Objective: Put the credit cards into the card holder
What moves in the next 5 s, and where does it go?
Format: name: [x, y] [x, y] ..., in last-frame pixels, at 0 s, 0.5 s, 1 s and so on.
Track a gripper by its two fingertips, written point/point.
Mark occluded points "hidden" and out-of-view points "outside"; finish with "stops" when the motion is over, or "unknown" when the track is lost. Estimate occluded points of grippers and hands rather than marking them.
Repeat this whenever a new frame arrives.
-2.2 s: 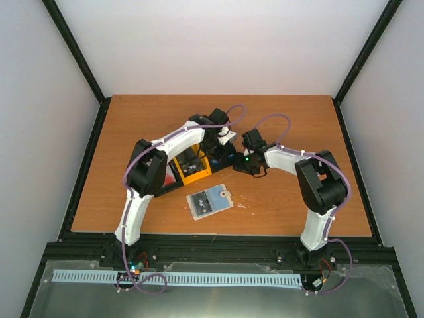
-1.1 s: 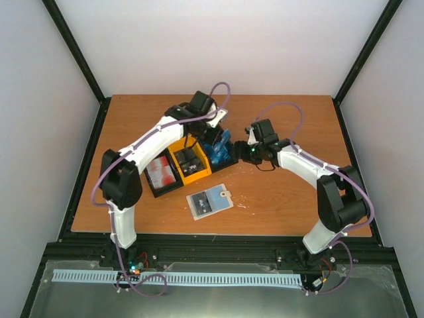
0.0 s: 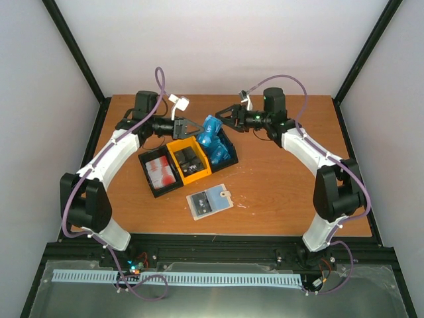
blue credit card: [209, 129] [209, 129] [209, 129] [209, 128] [209, 125] [209, 119] [212, 118] [218, 119] [223, 124] [231, 136] [228, 148]
blue credit card: [208, 131] [208, 131] [208, 131] [208, 130] [208, 126] [208, 120] [207, 120] [205, 124] [205, 132] [213, 144] [216, 150]
robot's left gripper: [203, 130]/[203, 130] [203, 131]/[203, 131] [202, 130]/[202, 130] [202, 129]/[202, 129] [202, 123]/[202, 123] [201, 117]/[201, 116] [200, 117]/[200, 117] [201, 125]/[202, 124] [197, 129]/[197, 129] [209, 140]/[210, 140] [208, 146]/[215, 142]
robot's right gripper: [216, 116]/[221, 121] [216, 118]/[222, 124] [218, 118]/[222, 123] [217, 118]/[222, 124] [217, 116]/[220, 121] [214, 117]/[214, 121] [214, 118]/[214, 119] [217, 124]/[217, 124] [228, 124]/[228, 124] [239, 136]/[239, 137] [241, 142]/[241, 142]

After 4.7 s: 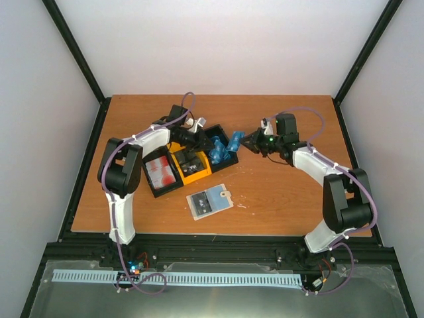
blue credit card: [235, 141] [222, 153] [209, 167] [204, 171] [198, 176] [198, 190] [201, 198] [202, 200] [203, 201] [200, 200] [196, 198]
beige and light blue card holder: [209, 202] [209, 202] [209, 202] [209, 202] [209, 202] [209, 202] [209, 202] [206, 202] [205, 202] [203, 201] [199, 199]
robot's left gripper: [212, 147]/[214, 146] [204, 140]/[215, 135] [198, 162]/[206, 154] [199, 169]/[200, 167] [198, 172]/[198, 172] [196, 187]/[196, 187] [203, 197]/[203, 197] [202, 197]/[202, 197] [203, 196]/[204, 196] [198, 196]/[198, 196] [195, 193]/[195, 192]
robot's right gripper: [240, 141]/[240, 141] [239, 142]/[239, 142] [214, 164]/[214, 165] [208, 170]/[208, 170] [206, 169]/[212, 173] [232, 190]/[241, 193] [228, 201]/[233, 202] [224, 205]/[227, 206] stops

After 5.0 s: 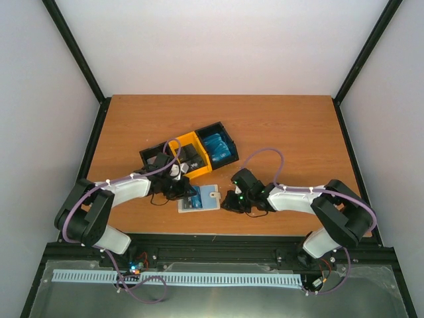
blue credit card: [195, 197] [196, 199] [196, 195] [195, 191] [191, 182] [186, 174] [182, 173] [189, 189] [193, 196] [195, 196] [197, 196]
robot's left gripper: [195, 193]/[195, 193] [196, 195]/[196, 195] [196, 189]/[196, 189] [194, 187]/[194, 187] [190, 178]/[191, 178] [183, 168]/[183, 168] [179, 168]/[180, 168] [188, 186]/[188, 186] [194, 192]/[194, 191] stops

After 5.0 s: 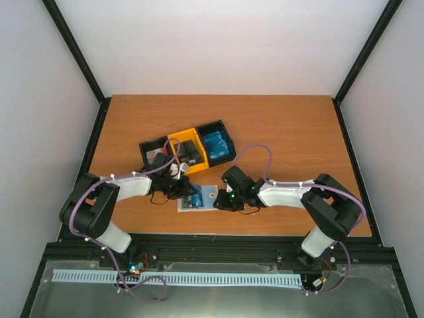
blue credit card: [197, 196] [197, 197] [196, 198] [197, 197] [197, 195] [197, 201] [191, 203] [190, 205] [190, 205] [186, 206] [183, 208]
beige and light blue card holder: [198, 199] [198, 199] [197, 199] [196, 199] [196, 198] [195, 204] [192, 206] [191, 206] [190, 206] [188, 206] [183, 209]
robot's left gripper: [197, 193]/[197, 193] [198, 192]/[198, 192] [196, 195]/[196, 195] [198, 195]/[198, 195] [197, 190]/[198, 190] [197, 197]/[197, 197] [191, 199]/[192, 199] [189, 202]/[189, 201] [190, 202]/[191, 201] [186, 203]/[195, 197] [182, 206]/[193, 198]

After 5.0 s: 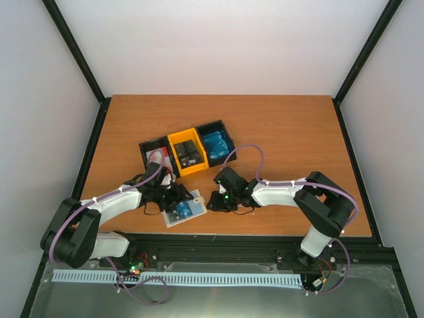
blue credit card: [183, 207] [177, 211] [172, 216] [177, 213] [183, 208] [186, 207] hidden hidden hidden hidden hidden
beige and light blue card holder: [184, 209] [177, 212] [172, 218] [176, 215] [182, 211] [186, 208] stops
robot's left gripper: [182, 206]/[193, 198] [177, 210]/[190, 200] [170, 215]/[183, 206] [175, 212]/[180, 208] [186, 204]/[189, 202] [189, 201]/[193, 198] [188, 202]/[192, 199] stops
robot's right gripper: [207, 207]/[212, 208] [205, 209]/[210, 210] [203, 211]/[208, 211] [200, 210]/[205, 210] [203, 205]/[208, 205] [193, 207]/[199, 206] [184, 212]/[196, 207] [182, 214]/[196, 207] [179, 212]/[194, 205] [184, 212]/[199, 206] [183, 211]/[198, 206]

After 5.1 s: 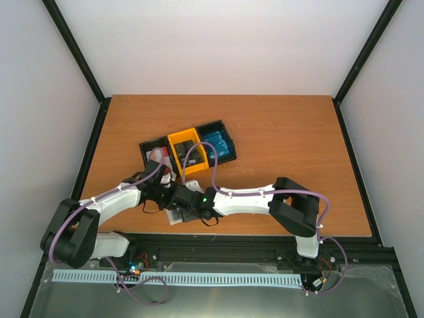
blue credit card: hidden hidden [188, 205] [191, 205] [192, 205] [194, 205] [197, 203] [192, 207] [189, 207] [192, 208] [196, 206]
robot's left gripper: [185, 203]/[190, 200] [185, 205]/[185, 205] [186, 206]/[186, 205] [189, 206]/[189, 205] [188, 207]/[189, 206] [190, 206]/[191, 205] [194, 205]/[195, 204] [188, 207]/[195, 203] [182, 209]/[192, 203] [189, 210]/[199, 205] [183, 208]/[198, 203]
robot's right gripper: [183, 211]/[198, 207] [184, 213]/[198, 209] [193, 200]/[208, 197] [204, 204]/[212, 203] [204, 207]/[211, 206] [204, 207]/[210, 207] [205, 207]/[210, 207] [202, 207]/[208, 207] [201, 208]/[207, 208] [201, 207]/[207, 207] [207, 201]/[215, 201]

